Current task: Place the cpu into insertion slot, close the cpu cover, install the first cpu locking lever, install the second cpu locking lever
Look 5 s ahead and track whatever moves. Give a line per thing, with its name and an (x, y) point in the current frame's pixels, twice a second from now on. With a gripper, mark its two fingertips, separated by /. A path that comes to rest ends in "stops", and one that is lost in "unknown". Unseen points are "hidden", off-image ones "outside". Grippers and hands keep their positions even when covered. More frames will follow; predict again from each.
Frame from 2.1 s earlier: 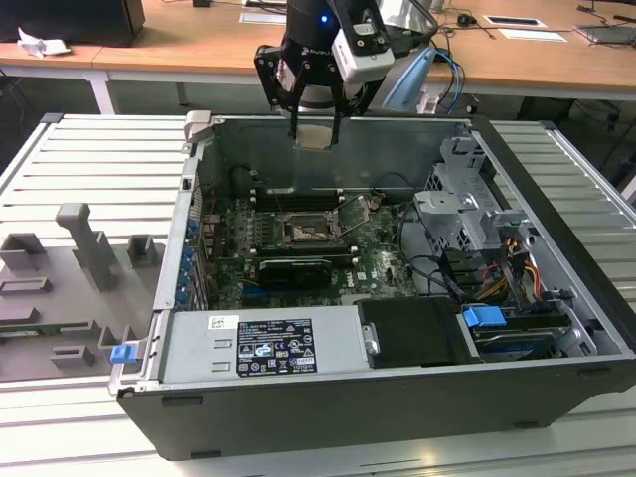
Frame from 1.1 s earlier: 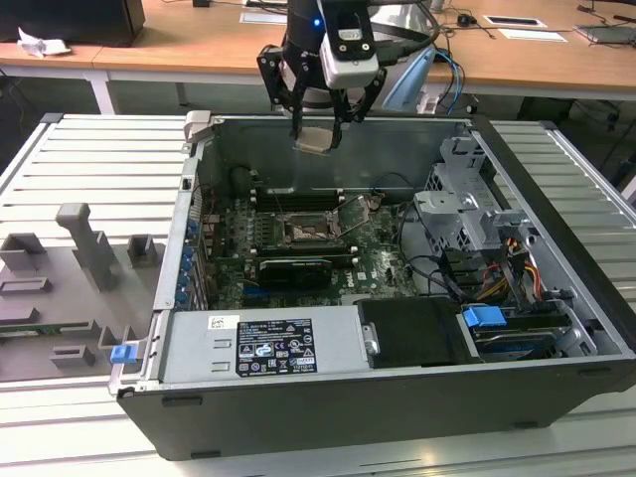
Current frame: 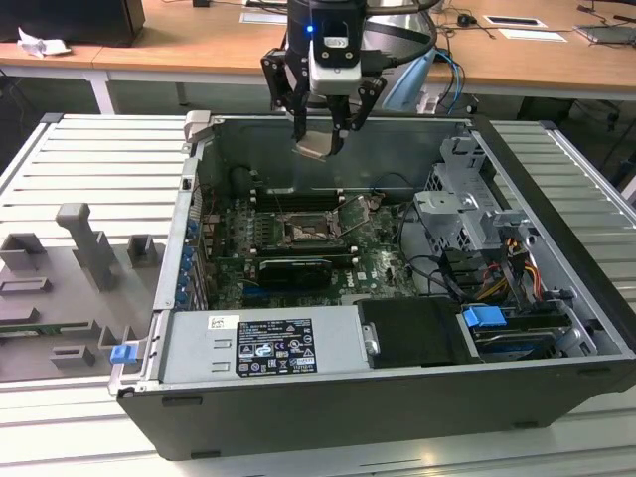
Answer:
gripper: (333, 155)/(302, 145) (334, 157)/(304, 145) (334, 159)/(305, 146) (334, 161)/(307, 147) (334, 164)/(309, 148) (333, 165)/(311, 149) (333, 166)/(311, 149) (333, 168)/(312, 150) (332, 170)/(313, 151) stops

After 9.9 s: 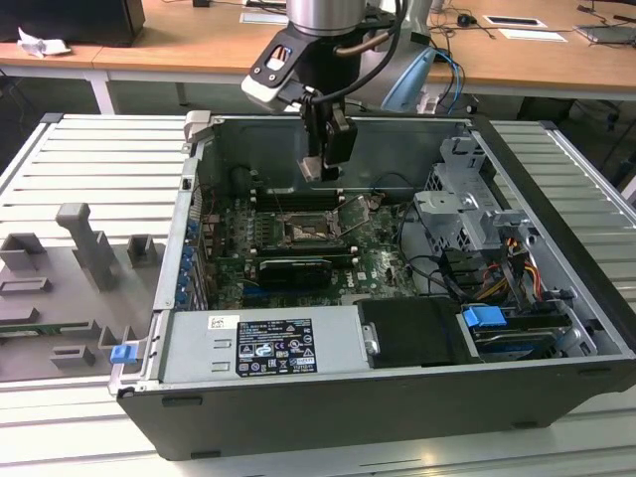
silver CPU chip: (318, 168) (318, 169) (318, 170) (318, 172) (318, 173) (318, 174) (318, 176) (318, 178) stops
gripper: (328, 183)/(317, 163) (328, 184)/(317, 163) (326, 186)/(320, 165) (326, 188)/(320, 166) (326, 189)/(320, 167) (326, 190)/(320, 169) (325, 191)/(320, 170) (325, 194)/(320, 172) stops

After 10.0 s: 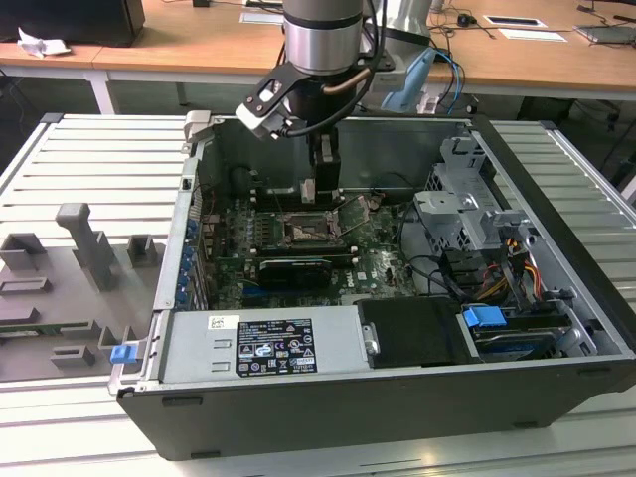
silver CPU chip: (317, 191) (317, 191) (316, 193) (316, 194) (316, 195) (316, 195) (316, 197) (316, 200) stops
gripper: (323, 207)/(320, 185) (323, 208)/(320, 186) (323, 209)/(320, 187) (323, 210)/(320, 188) (322, 211)/(320, 189) (322, 212)/(320, 190) (322, 213)/(320, 191) (322, 215)/(320, 194) (321, 218)/(319, 196) stops

